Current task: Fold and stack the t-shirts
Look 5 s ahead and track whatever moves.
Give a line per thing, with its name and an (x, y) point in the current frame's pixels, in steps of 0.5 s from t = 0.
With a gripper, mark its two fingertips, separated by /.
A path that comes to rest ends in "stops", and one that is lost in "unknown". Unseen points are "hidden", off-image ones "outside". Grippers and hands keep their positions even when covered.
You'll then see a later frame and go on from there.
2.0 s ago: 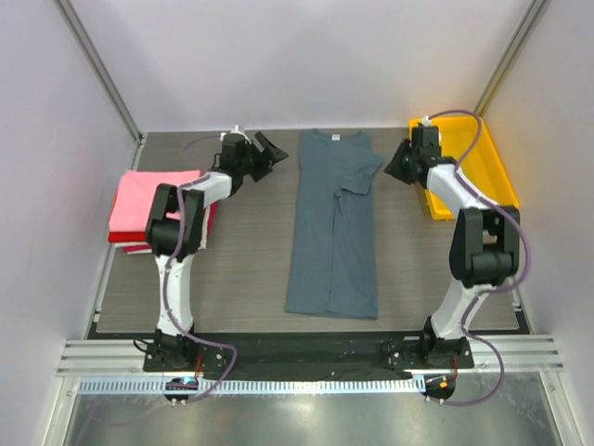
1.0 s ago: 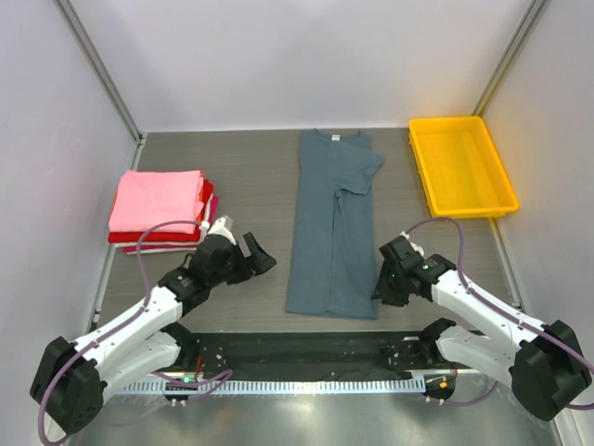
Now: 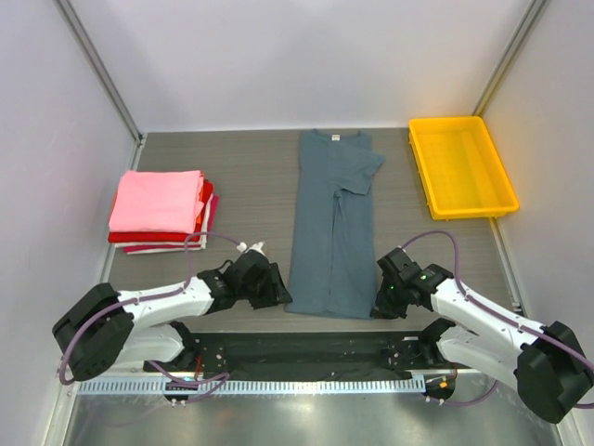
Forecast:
blue-grey t-shirt: (334, 224) (335, 225) (335, 214) (337, 201) (337, 193) (337, 189) stops
robot's left gripper: (279, 302)/(291, 299) (295, 308)/(295, 308) (296, 292)/(296, 292) (300, 239)/(300, 239) (300, 212)/(300, 212) (308, 192)/(308, 192) (301, 185)/(313, 173) (260, 205)/(280, 187) (279, 224)/(300, 215) (285, 237)/(298, 232) (292, 236)/(301, 232)
robot's right gripper: (373, 316)/(373, 316) (375, 315)/(375, 315) (378, 283)/(378, 283) (381, 245)/(381, 245) (378, 210)/(378, 210) (377, 193)/(377, 193) (370, 178)/(382, 185) (379, 202)/(394, 210) (375, 230)/(384, 235) (370, 239)/(377, 243) (372, 240)/(372, 240)

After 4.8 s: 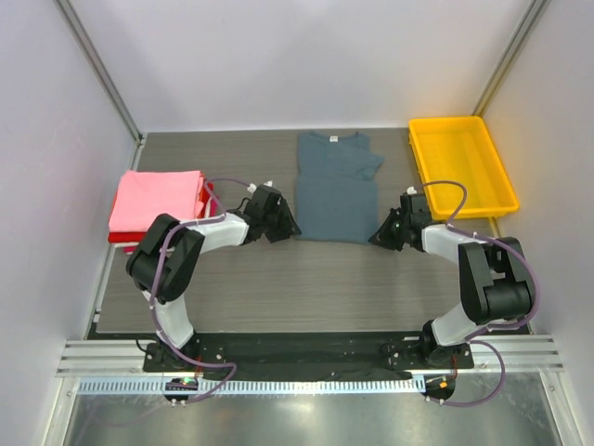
blue-grey t-shirt: (337, 187) (337, 187) (332, 196) (332, 216) (333, 215) (333, 212) (331, 205) (331, 198) stops
robot's left gripper: (291, 236)/(300, 232) (299, 236)/(300, 236) (296, 246)/(296, 246) (297, 255)/(297, 255) (297, 238)/(297, 238) (292, 203)/(292, 203) (290, 182)/(290, 182) (289, 174)/(289, 174) (270, 181)/(285, 171) (256, 183)/(280, 170) (229, 180)/(251, 162)
robot's right gripper: (372, 240)/(372, 240) (372, 240)/(372, 240) (375, 242)/(375, 242) (385, 243)/(385, 243) (389, 217)/(389, 217) (379, 186)/(379, 186) (372, 166)/(372, 166) (366, 162)/(367, 162) (369, 164)/(380, 174) (371, 160)/(382, 170) (391, 147)/(398, 165)

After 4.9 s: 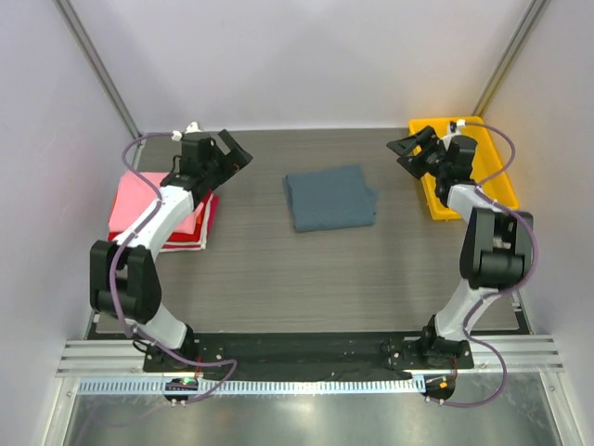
blue-grey t-shirt: (330, 199) (330, 199) (330, 199) (330, 199) (330, 199) (330, 198) (330, 194) (324, 203) (316, 210) (303, 200) (261, 188)
robot's left gripper: (230, 174)/(252, 157) (245, 184)/(268, 169) (268, 179)/(292, 168) (274, 185)/(295, 176) (280, 187)/(296, 180) (285, 184)/(295, 180) (291, 179)/(295, 177) (294, 176)/(295, 176) (286, 185)/(287, 185) (275, 180)/(275, 180) (220, 163)/(221, 163)
robot's right gripper: (389, 145)/(399, 160) (386, 157)/(394, 175) (377, 156)/(390, 167) (355, 172)/(370, 179) (355, 172)/(367, 177) (349, 172)/(358, 176) (348, 170)/(354, 172) (349, 169)/(349, 169) (348, 187)/(348, 187) (337, 188)/(337, 188) (295, 163)/(295, 163)

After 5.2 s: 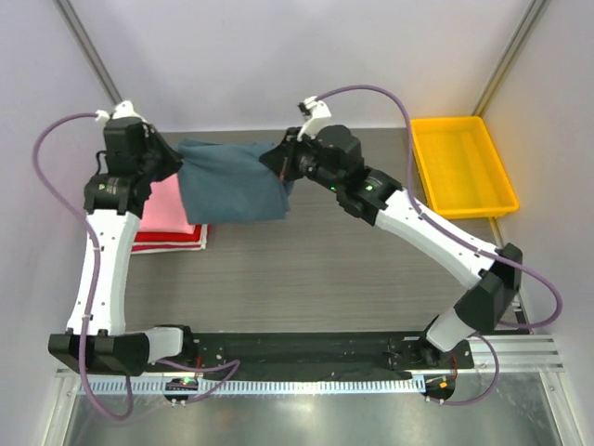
blue-grey t-shirt: (233, 182) (159, 199) (153, 199) (150, 200) (152, 196) (154, 193) stops
robot's left gripper: (179, 157)/(180, 156) (107, 169)/(107, 168) (100, 171)/(100, 170) (99, 172)/(99, 172) (103, 166)/(103, 166) (111, 163)/(111, 162) (111, 157)/(115, 150) (102, 156)/(115, 137) (91, 154)/(106, 134) (96, 160)/(111, 141) (97, 164)/(112, 145)
robot's right gripper: (264, 158)/(264, 158) (187, 182)/(187, 182) (179, 184)/(180, 184) (177, 185)/(178, 185) (186, 174)/(186, 174) (189, 167)/(189, 167) (189, 161)/(206, 163) (195, 165)/(208, 166) (184, 200)/(199, 199) stops

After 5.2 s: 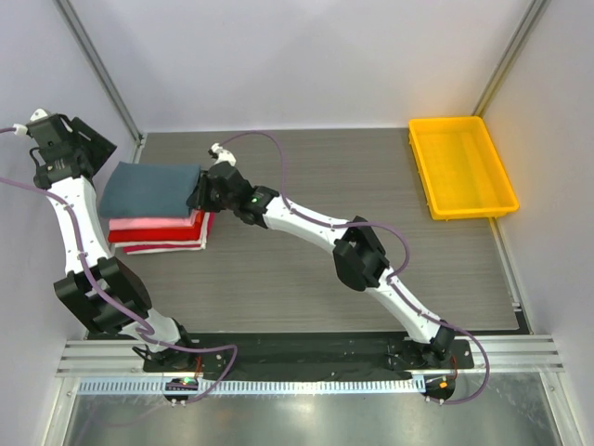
robot's left gripper: (97, 164)/(112, 146) (97, 165)/(112, 146) (105, 167)/(118, 149) (117, 187)/(120, 172) (120, 191)/(121, 176) (125, 209)/(125, 194) (120, 183)/(119, 165) (146, 205)/(144, 189) (152, 175)/(155, 156) (242, 203)/(265, 194) (259, 244)/(288, 250)
robot's right gripper: (188, 203)/(193, 203) (196, 214)/(196, 214) (191, 213)/(192, 213) (165, 187)/(165, 187) (180, 211)/(180, 211) (183, 205)/(183, 205) (179, 184)/(181, 187) (222, 178)/(225, 181) (251, 184)/(255, 187) (340, 213)/(364, 214) (371, 248)/(399, 252)

